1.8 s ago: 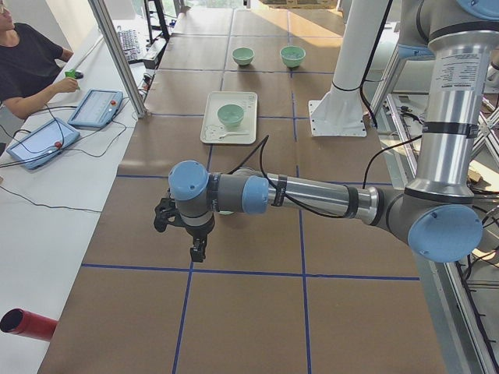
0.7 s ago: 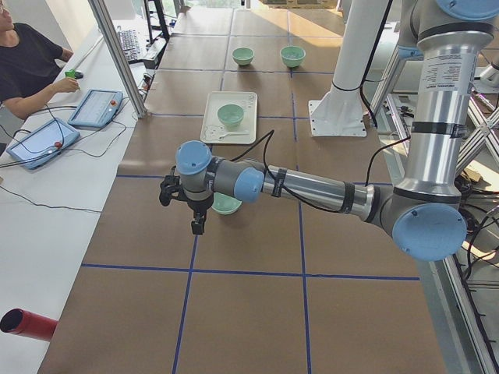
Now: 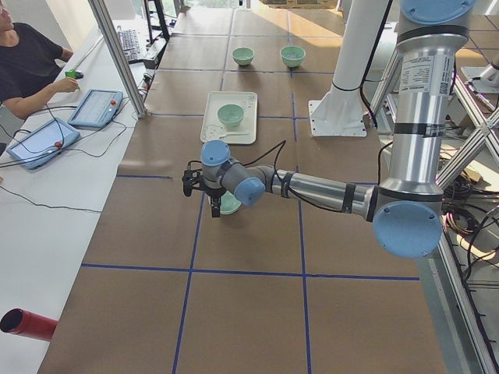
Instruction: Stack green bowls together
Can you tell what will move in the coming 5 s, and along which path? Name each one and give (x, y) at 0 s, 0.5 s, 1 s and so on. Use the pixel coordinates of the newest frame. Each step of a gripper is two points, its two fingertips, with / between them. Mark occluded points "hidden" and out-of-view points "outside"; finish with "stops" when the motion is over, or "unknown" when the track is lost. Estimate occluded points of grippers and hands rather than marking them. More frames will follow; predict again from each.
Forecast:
green bowl: (225, 202) (225, 202) (225, 202) (221, 199) (211, 168) (204, 138) (213, 123) (223, 108) (227, 108) (229, 112) (230, 114)
robot's left gripper: (216, 215)/(216, 194) (222, 221)/(221, 201) (225, 221)/(224, 206) (225, 213)/(225, 210) (222, 194)/(222, 193) (210, 148)/(209, 147) (223, 119)/(222, 118) (232, 113)/(231, 112) (236, 115)/(236, 114) (234, 119)/(233, 118) (236, 118)/(232, 113)
robot's right gripper: (241, 7)/(240, 2) (241, 7)/(240, 2) (240, 7)/(239, 2) (239, 7)/(238, 2) (238, 8)/(237, 3) (237, 21)/(237, 16) (240, 35)/(241, 29) (243, 43)/(244, 37) stops

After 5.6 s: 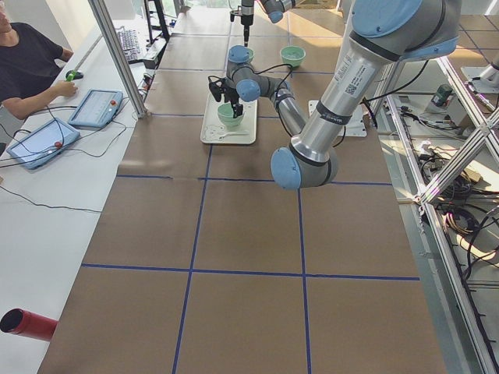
green bowl: (242, 56) (242, 56) (242, 55) (241, 51) (238, 51) (232, 64) (231, 79) (230, 94) (230, 103) (231, 108) (231, 108)
robot's left gripper: (235, 118)/(227, 104) (225, 122)/(218, 107) (214, 136)/(210, 120) (205, 156)/(202, 140) (197, 183)/(198, 165) (193, 203)/(197, 184) (187, 225)/(193, 204) (187, 238)/(194, 215) (188, 241)/(195, 218) stops
robot's right gripper: (246, 48)/(246, 41) (248, 53)/(248, 46) (247, 54)/(247, 51) (246, 52)/(246, 52) (240, 47)/(240, 47) (235, 62)/(235, 62) (234, 83)/(234, 83) (232, 93)/(232, 92) (233, 97)/(233, 96) (228, 101)/(231, 94) (226, 88)/(230, 80)

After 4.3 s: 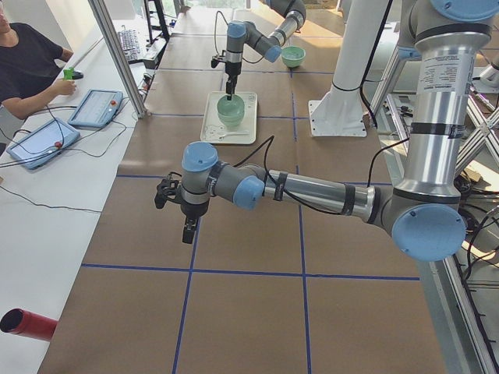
robot's left gripper: (188, 242)/(195, 219) (189, 243)/(195, 220) (193, 246)/(198, 222) (200, 242)/(204, 218) (207, 252)/(211, 227) (214, 272)/(217, 244) (218, 277)/(221, 249) stops
robot's right gripper: (230, 102)/(232, 97) (225, 96)/(230, 88) (229, 66)/(230, 56) (232, 37)/(231, 29) (239, 15)/(236, 9) (244, 8)/(241, 2) stops

